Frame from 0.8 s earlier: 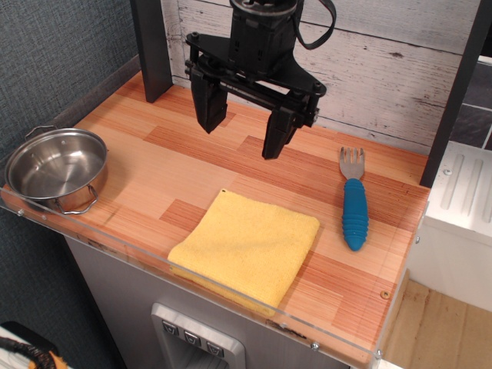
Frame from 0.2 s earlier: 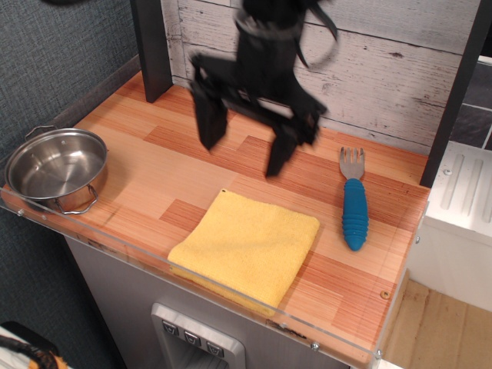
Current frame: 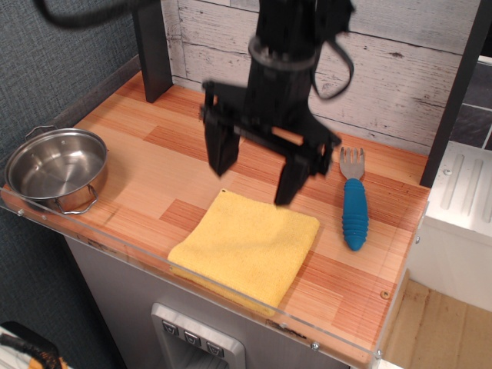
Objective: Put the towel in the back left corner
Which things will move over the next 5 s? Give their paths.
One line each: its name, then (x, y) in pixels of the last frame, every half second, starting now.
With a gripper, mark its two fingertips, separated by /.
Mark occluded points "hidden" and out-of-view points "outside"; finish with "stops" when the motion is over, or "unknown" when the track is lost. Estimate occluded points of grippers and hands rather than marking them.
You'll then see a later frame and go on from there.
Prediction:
yellow folded towel: (246, 249) (246, 249) (244, 246) (238, 238) (232, 229) (225, 217) (210, 188) (201, 166) (194, 150) (192, 139) (192, 138)
black robot gripper: (220, 175)/(281, 205) (233, 217)/(267, 232) (241, 240)/(257, 246) (240, 237)/(254, 240) (238, 234)/(251, 235) (235, 225)/(246, 225) (223, 193)/(232, 191) (213, 168)/(221, 165) (205, 147)/(212, 143) (203, 133)/(210, 129) (200, 128)/(208, 125)

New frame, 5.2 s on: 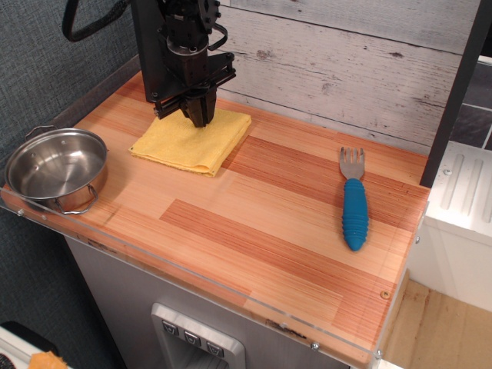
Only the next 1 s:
black robot gripper: (198, 127)/(206, 123) (184, 109)/(218, 92) (183, 107)/(234, 93)

